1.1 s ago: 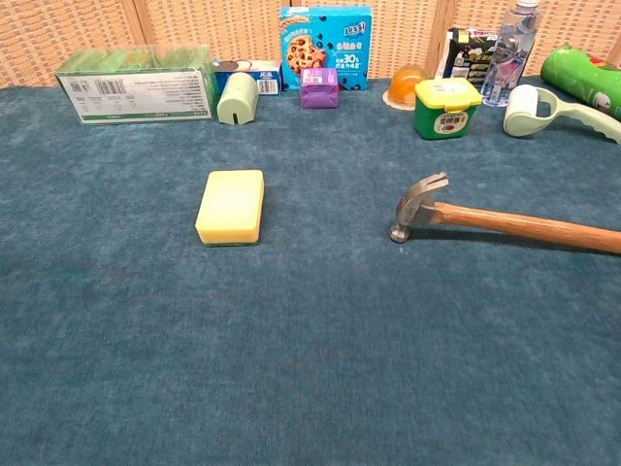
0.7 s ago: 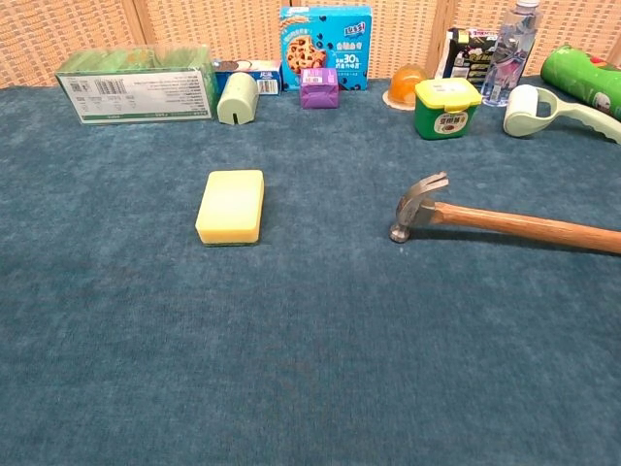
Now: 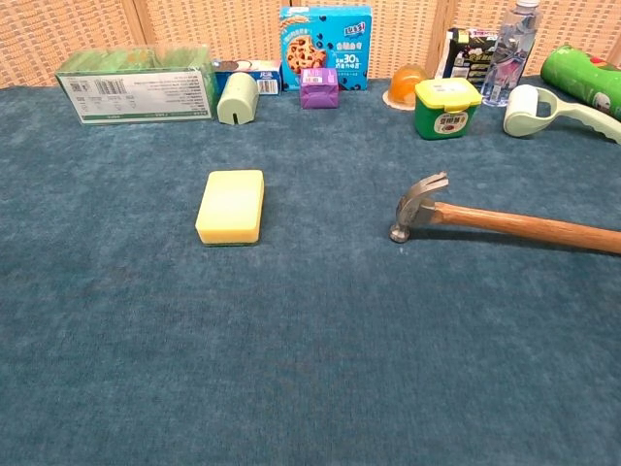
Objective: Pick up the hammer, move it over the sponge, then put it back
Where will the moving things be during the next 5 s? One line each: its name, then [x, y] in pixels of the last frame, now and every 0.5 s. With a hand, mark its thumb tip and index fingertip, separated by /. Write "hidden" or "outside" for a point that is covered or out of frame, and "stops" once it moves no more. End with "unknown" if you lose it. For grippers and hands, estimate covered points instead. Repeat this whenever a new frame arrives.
claw hammer with wooden handle: [506, 221] [506, 221] [506, 221] [507, 221] [508, 212] [491, 172] [421, 130] [373, 137] [345, 170] [325, 171] [320, 144]
five-fingered robot hand: outside [562, 214]/[515, 143] [517, 226]/[477, 163] [495, 238]/[476, 204] [479, 226]/[478, 200] [452, 189]/[460, 163] [385, 147]/[399, 116] [339, 153]/[352, 122] [309, 186]/[316, 160] [285, 187]/[293, 160] [279, 159]/[296, 129]

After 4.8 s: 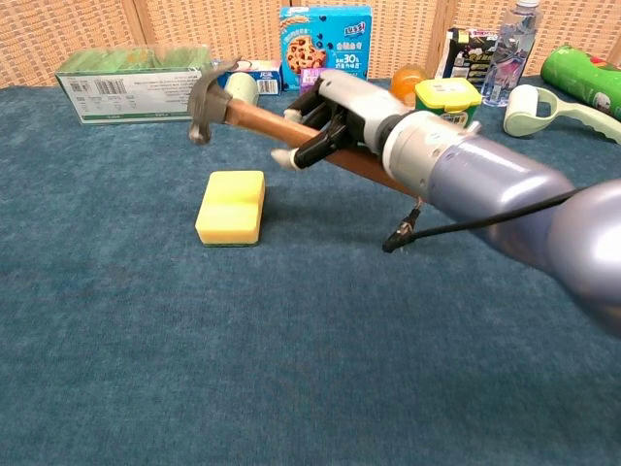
claw hammer with wooden handle: [314, 140] [328, 150] [346, 174] [389, 150] [441, 154] [476, 185] [491, 209] [499, 222] stops
five-fingered robot hand: [273, 153]/[292, 124] [289, 167]/[302, 137] [306, 195]/[307, 171] [350, 172]/[352, 144] [405, 177]/[406, 149] [443, 210]/[441, 181] [455, 212]/[441, 185] [468, 196]/[448, 169] [533, 127]/[541, 109] outside outside

